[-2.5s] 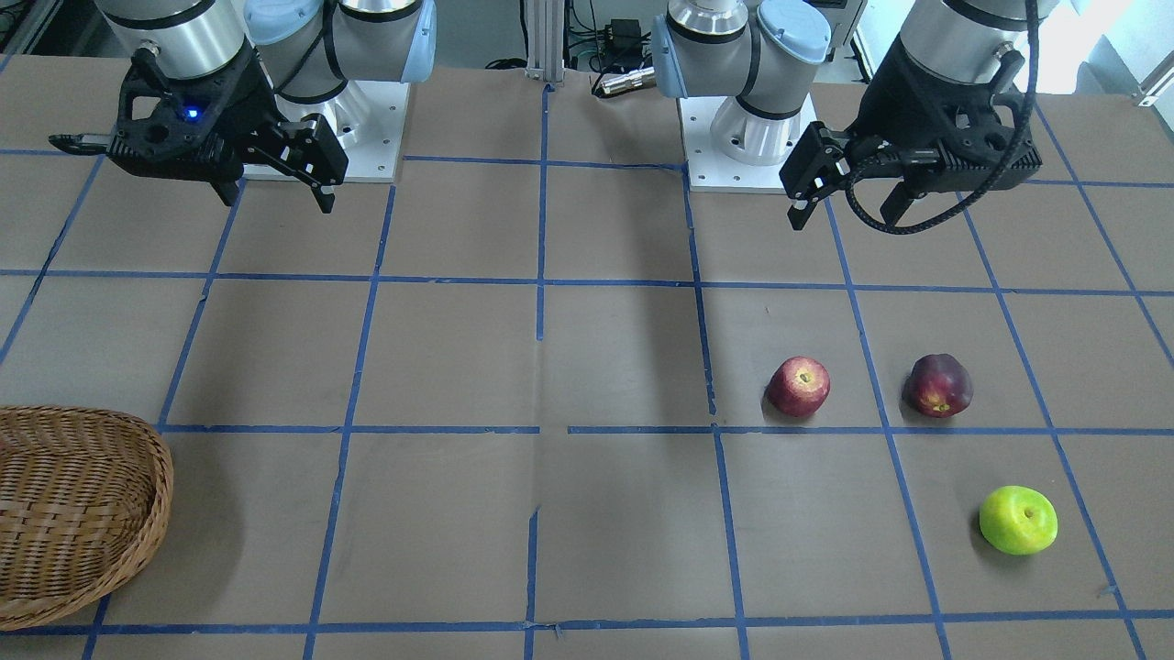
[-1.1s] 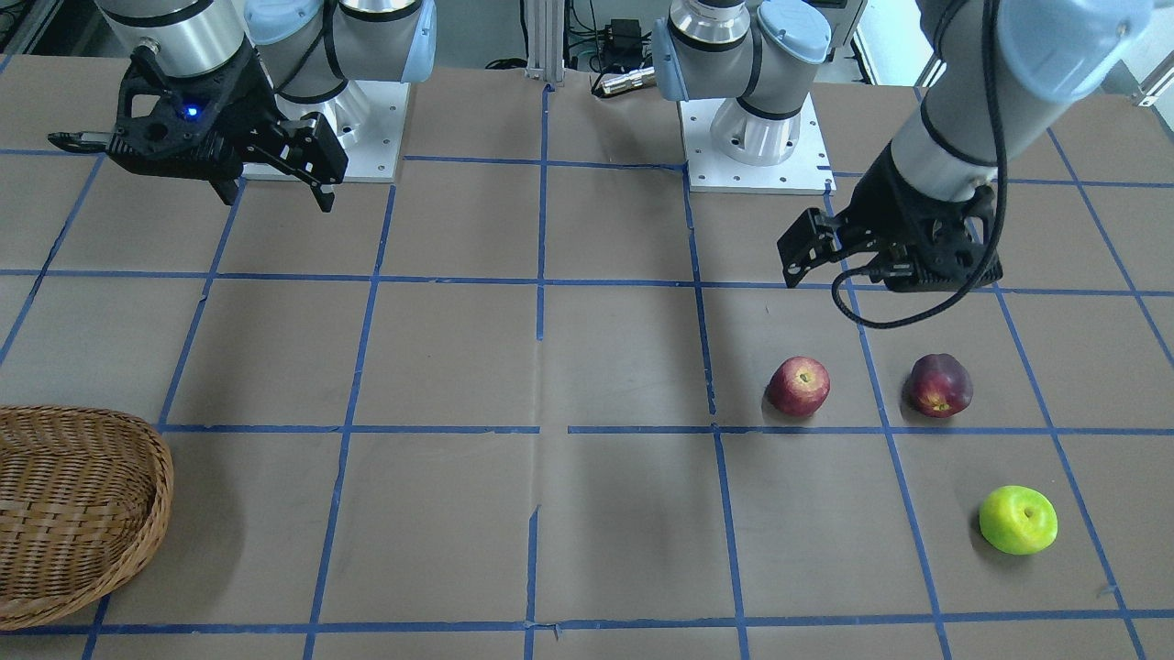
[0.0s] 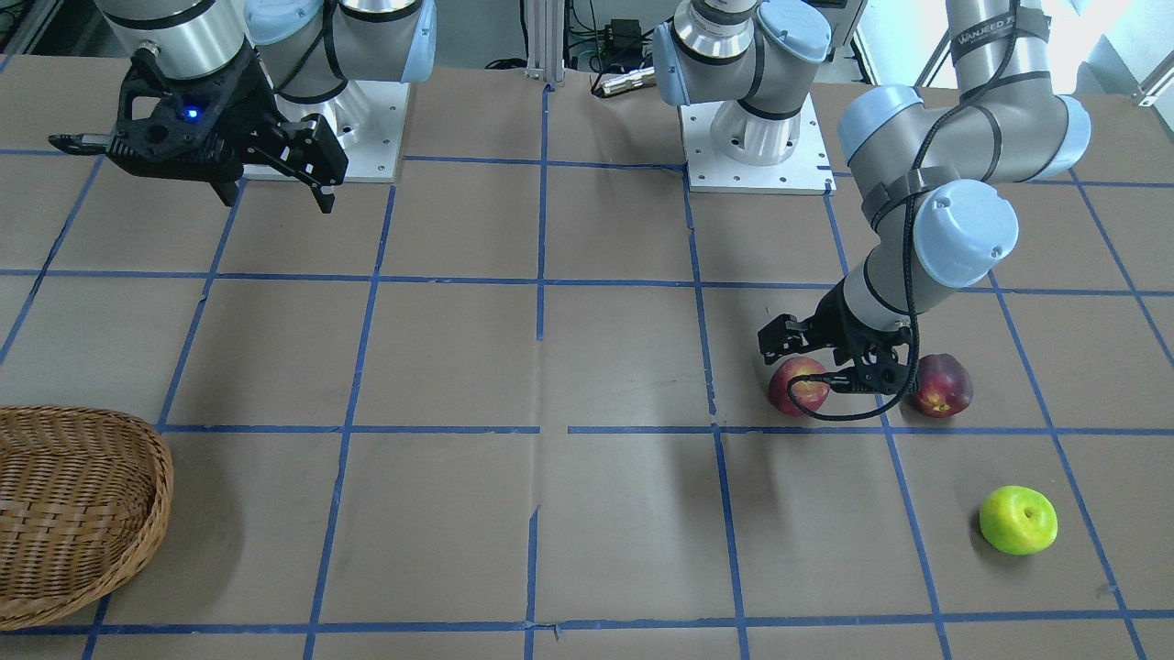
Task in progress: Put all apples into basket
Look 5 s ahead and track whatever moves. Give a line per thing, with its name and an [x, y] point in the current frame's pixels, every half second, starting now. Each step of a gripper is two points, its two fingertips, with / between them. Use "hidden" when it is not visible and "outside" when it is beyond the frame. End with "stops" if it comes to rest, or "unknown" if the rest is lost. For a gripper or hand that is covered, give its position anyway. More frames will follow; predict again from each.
red apple: [798, 387] [798, 387] [798, 387] [792, 395] [762, 409] [647, 418] [567, 429] [574, 440] stops
robot's left gripper: [832, 358]/[768, 358] [828, 369]/[767, 369] [828, 379]/[767, 380] [828, 392]/[773, 394] [779, 408]/[733, 416] [627, 412]/[577, 420] [589, 423]/[534, 431] [682, 437]/[615, 447] [863, 422]/[793, 428] [966, 395]/[894, 398] [1014, 380]/[942, 381]
robot's right gripper: [327, 208]/[239, 202] [327, 208]/[239, 202] [328, 208]/[240, 201] [328, 208]/[240, 201] [328, 208]/[240, 202] [328, 212]/[240, 207] [338, 232]/[255, 226] [349, 277]/[268, 271] [409, 307]/[329, 300] [547, 357]/[470, 346] [599, 407]/[530, 395]

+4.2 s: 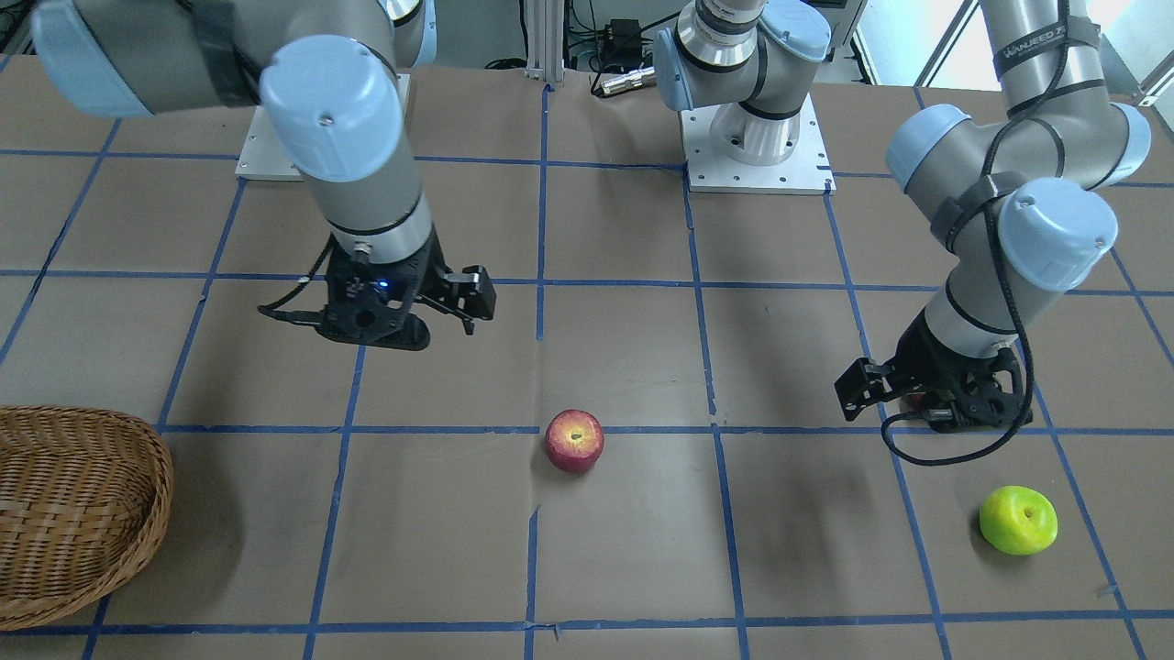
red apple: [574, 440] [574, 440] [574, 440] [574, 440] [529, 447] [484, 455] [384, 458] [189, 451] hidden hidden hidden
dark purple-red apple: [939, 385] [939, 385] [939, 385] [939, 385] [939, 385] [939, 385] [939, 385] [931, 386] [886, 393] [841, 400] [773, 406]
robot's left gripper: [916, 411]/[846, 415] [993, 385]/[921, 388] [1041, 375]/[969, 376] [1079, 366]/[1012, 369] [1088, 387]/[1021, 391] [1076, 400]/[1010, 402] [1035, 397]/[974, 394] [976, 388]/[921, 381] [970, 399]/[916, 393] [955, 399]/[909, 397] [791, 414]/[740, 417]
robot's right gripper: [468, 325]/[388, 317] [588, 385]/[515, 372] [600, 414]/[532, 403] [607, 425]/[541, 414] [608, 436]/[544, 425] [585, 450]/[530, 439] [427, 453]/[364, 439] [195, 441]/[120, 436] [45, 452]/outside outside outside

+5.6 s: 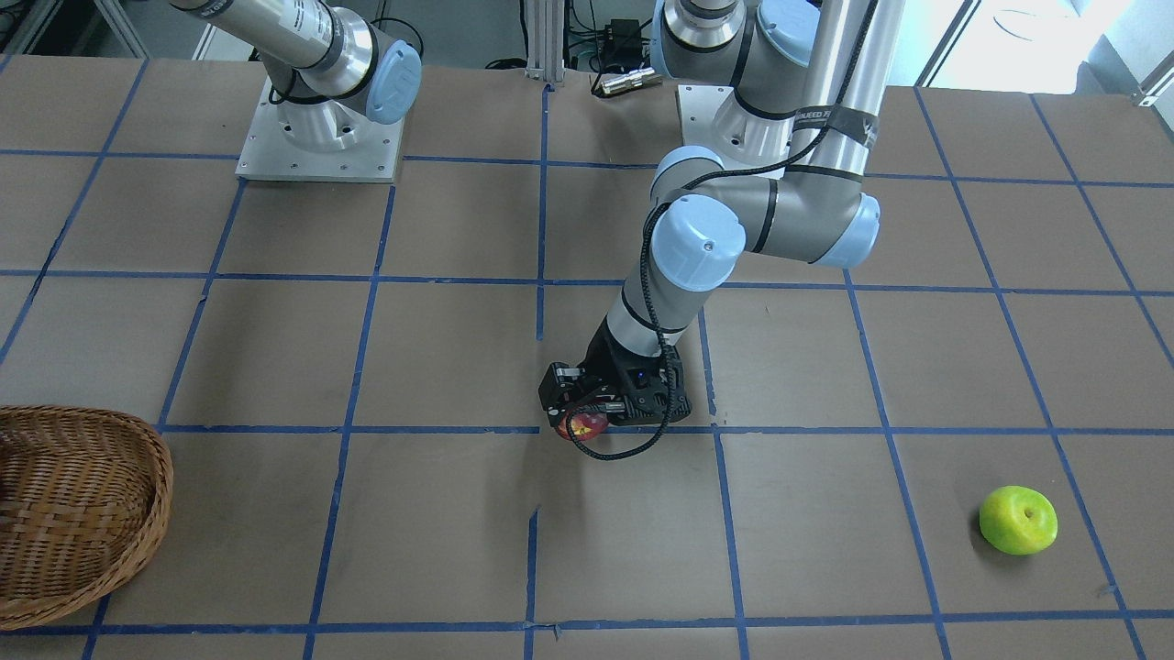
dark purple-red apple: [581, 411] [572, 413] [563, 414] [563, 414] [563, 414] [563, 414] [563, 414] [563, 414] [563, 414] [563, 414] [448, 432]
green apple: [1018, 521] [1018, 521] [1018, 521] [1018, 521] [1018, 521] [1016, 521] [1014, 521] [1007, 518] [971, 505] [934, 491] [839, 483]
robot's left gripper: [610, 417]/[557, 421] [618, 437]/[554, 443] [811, 462]/[740, 473] [1037, 510]/[960, 510] [1075, 558]/[998, 555] [1065, 541]/[994, 541] [1047, 527]/[980, 527] [1046, 527]/[986, 527] [1021, 506]/[960, 508] [958, 496]/[896, 499] [921, 489]/[860, 495]
robot's right gripper: outside [75, 406]/outside [223, 378]/[134, 387] [459, 351]/[374, 345] [586, 326]/[508, 318] [628, 363]/[556, 355] [620, 381]/[551, 371] [607, 396]/[540, 385] [599, 410]/[534, 398] [592, 420]/[534, 409] [553, 438]/[497, 424]

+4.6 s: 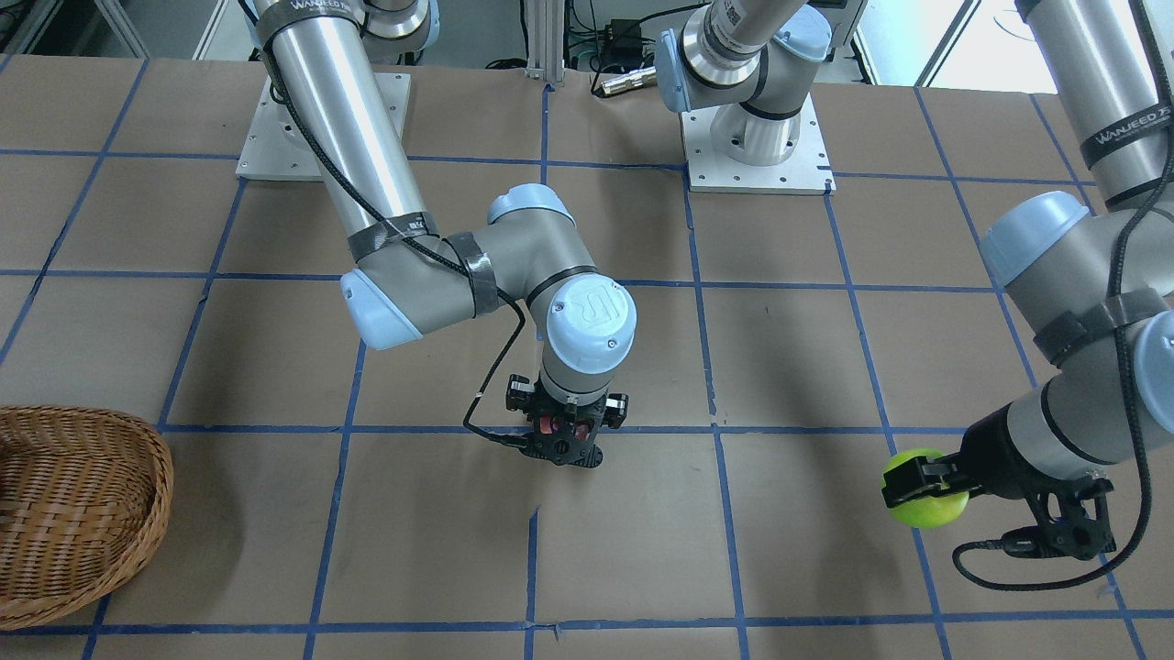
dark purple-red apple: [563, 414] [408, 438] [247, 460] [26, 464] [14, 481] [5, 496] [15, 491] [26, 486] [34, 482] stops
green apple: [925, 488] [809, 481] [693, 474] [572, 460] [563, 461] stops
robot's left gripper: [951, 494]/[889, 498] [902, 489]/[843, 497] [722, 475]/[658, 486] [603, 450]/[542, 463] [593, 460]/[527, 473] [655, 475]/[583, 487] [902, 416]/[817, 420] [927, 277]/[829, 272] [888, 266]/[799, 261] [883, 256]/[796, 252] [880, 252]/[794, 251]
robot's right gripper: [586, 422]/[533, 412] [526, 445]/[468, 429] [291, 470]/[225, 454] [79, 461]/[6, 460] [20, 491]/outside [32, 491]/outside [49, 443]/outside [285, 410]/[194, 420] [481, 414]/[402, 413] [550, 439]/[476, 432] [581, 455]/[510, 446]

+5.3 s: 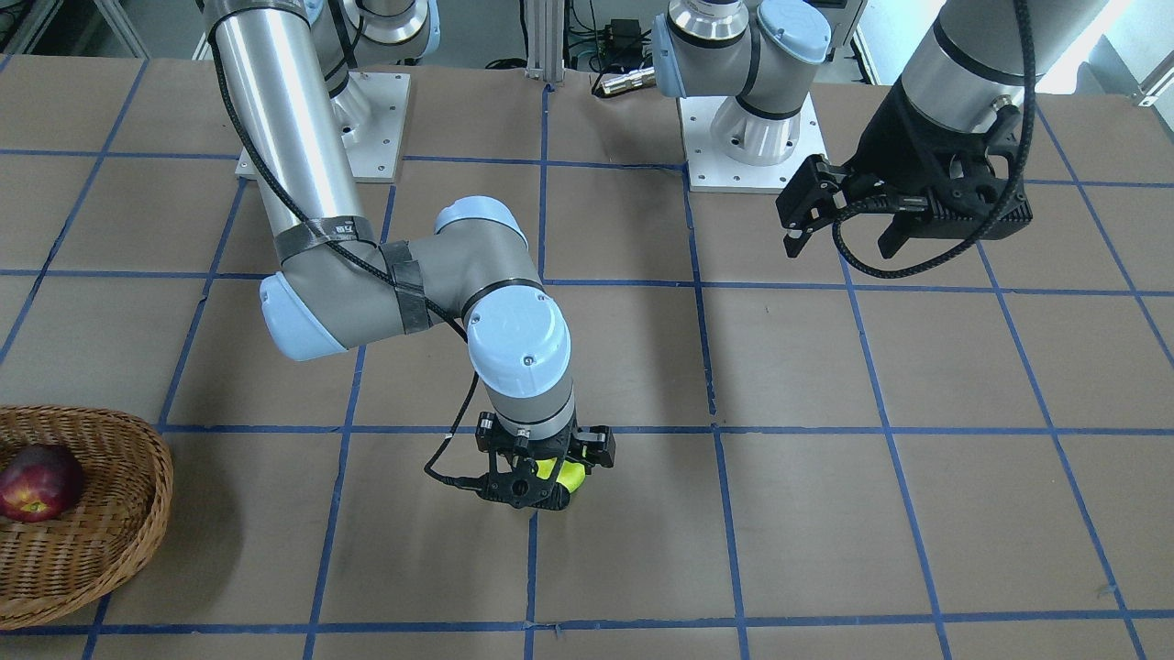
green apple: [554, 462] [554, 462] [554, 462] [505, 461] [329, 455] [154, 450] [96, 452] [94, 461] [102, 472] [108, 480] [108, 480]
robot's right gripper: [586, 463]/[517, 454] [585, 467]/[518, 458] [588, 473]/[527, 465] [566, 466]/[501, 456] [388, 471]/[315, 458] [190, 462]/[113, 457] [137, 456]/[61, 457] [137, 476]/[62, 478] [141, 485]/[65, 487] [134, 471]/[49, 473] [169, 384]/[78, 387]

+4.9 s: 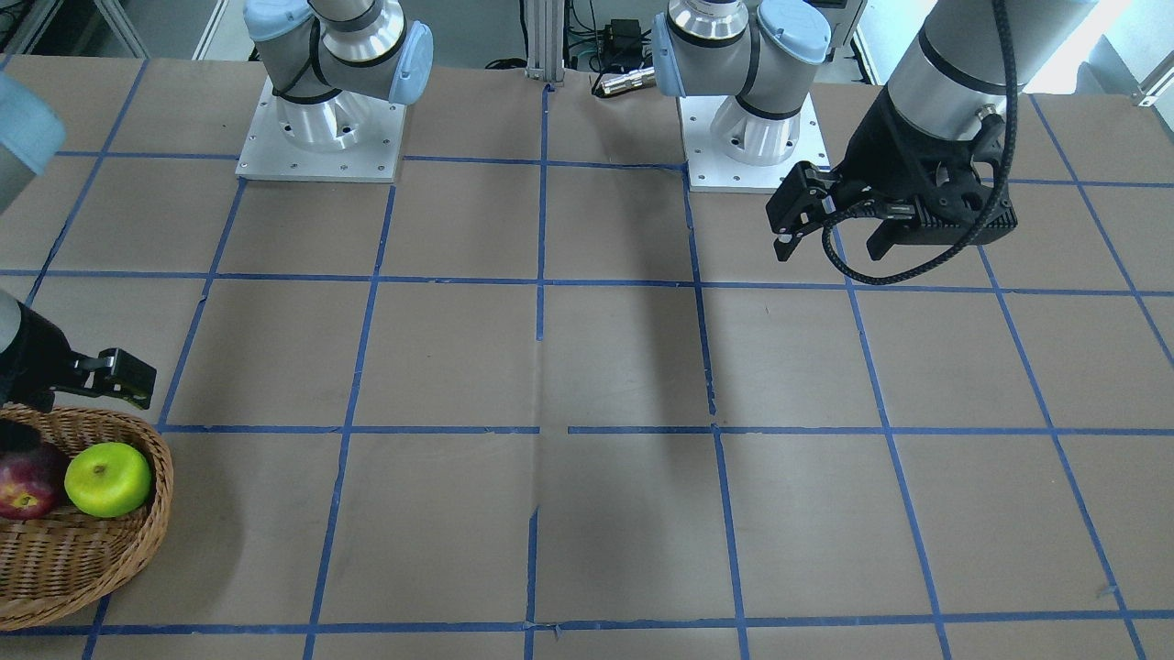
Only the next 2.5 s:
robot's right gripper: [150, 400]/[59, 403] [268, 322]/[178, 322] [310, 227]/[224, 225] [309, 186]/[221, 182] [318, 194]/[231, 183] [332, 191]/[245, 183]

